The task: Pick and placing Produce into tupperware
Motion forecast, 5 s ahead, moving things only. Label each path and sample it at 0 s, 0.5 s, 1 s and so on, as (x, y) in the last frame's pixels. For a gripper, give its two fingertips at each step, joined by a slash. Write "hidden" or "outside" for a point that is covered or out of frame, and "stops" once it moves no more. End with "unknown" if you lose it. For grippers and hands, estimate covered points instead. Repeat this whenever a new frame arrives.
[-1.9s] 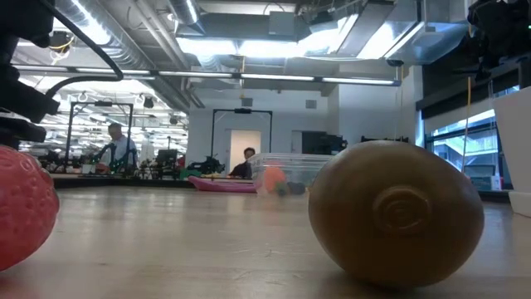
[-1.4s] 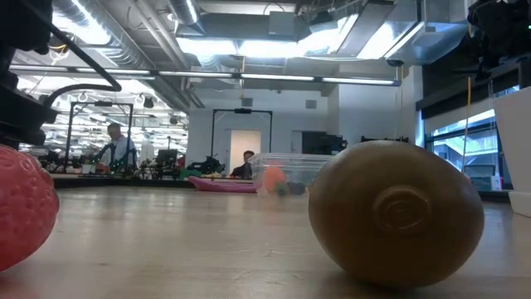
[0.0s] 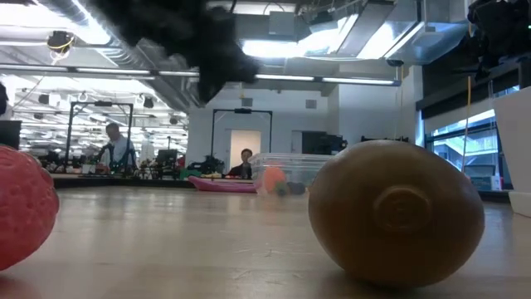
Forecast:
robot's left gripper: (255, 83)/(256, 72) (296, 112)/(301, 109) (297, 170)/(303, 168) (296, 170)/(307, 168) (294, 90)/(299, 85) (243, 40)/(243, 17) outside (12, 76)/(58, 25) outside/(3, 93) outside/(37, 80) outside/(28, 58)

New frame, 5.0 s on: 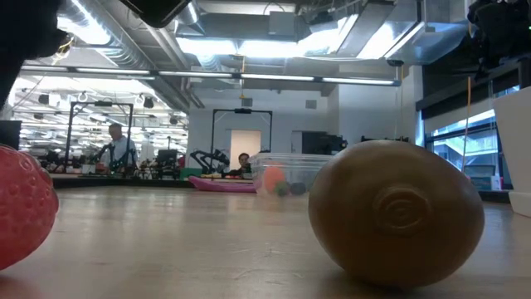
red toy strawberry: (8, 208) (8, 208) (8, 208) (6, 207) hidden hidden (170, 154) (283, 127) (297, 141) (309, 154) (309, 157)
robot's left gripper: outside/(28, 58) outside/(33, 67) outside outside/(18, 239) outside outside (197, 190)/(230, 179) (308, 89)/(327, 75) (303, 123)/(320, 116) (300, 161)/(318, 159) (301, 161)/(320, 158)

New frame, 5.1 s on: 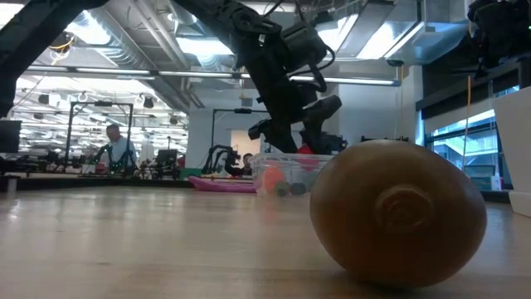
red toy strawberry: (309, 158) (312, 177) (313, 183) (312, 183) (312, 183) (312, 183) (312, 183) (312, 183) (312, 183) hidden hidden
brown toy kiwi: (398, 214) (398, 214) (398, 214) (398, 214) (398, 214) (398, 214) (398, 214) (398, 214) (398, 214) (351, 209) (314, 205)
robot's left gripper: (301, 161)/(320, 158) (300, 162)/(323, 158) (332, 89)/(346, 67) outside outside (281, 56)/outside (310, 85)/outside (314, 171)/(415, 106) (321, 168)/(426, 98) (310, 208)/(421, 150) (232, 242)/(315, 217)

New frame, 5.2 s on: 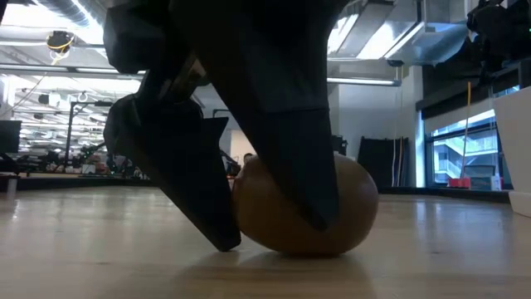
brown toy kiwi: (305, 203) (308, 204) (283, 199) (294, 189) (349, 148) (321, 123) (297, 124) (288, 160) (294, 181) stops
robot's left gripper: (234, 241)/(316, 217) (246, 237)/(330, 212) (260, 231)/(334, 212) (254, 234)/(316, 219) (358, 171)/(411, 129) (360, 94)/(381, 66) (285, 135)/(303, 129) (282, 166)/(301, 163) (283, 165)/(305, 161) (262, 34)/(277, 24) outside
robot's right gripper: (430, 77)/(430, 78) (430, 77)/(430, 78) (430, 77)/(430, 78) (430, 77)/(430, 78) (430, 77)/(430, 78) (430, 78)/(430, 78) (429, 77)/(430, 78) (428, 79)/(428, 79) (428, 81)/(428, 81) (422, 61)/(422, 62) (412, 48)/(413, 48)

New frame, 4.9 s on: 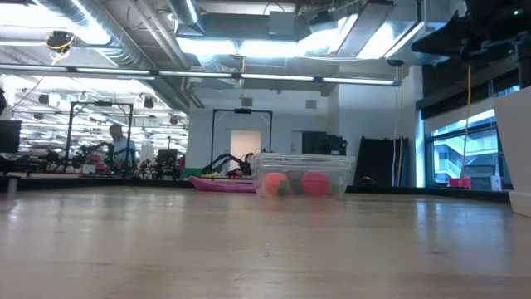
robot's left gripper: outside (152, 27)/(157, 12) (137, 59)/(146, 49) (131, 69)/(139, 59) (138, 89)/(145, 78) (139, 94)/(147, 86) stops
robot's right gripper: (415, 46)/(415, 46) (405, 60)/(405, 60) (403, 82)/(403, 83) (405, 82)/(405, 83) (406, 85)/(406, 85) (405, 85)/(405, 85) (411, 79)/(412, 80) (418, 81)/(418, 81) (413, 87)/(413, 87) stops

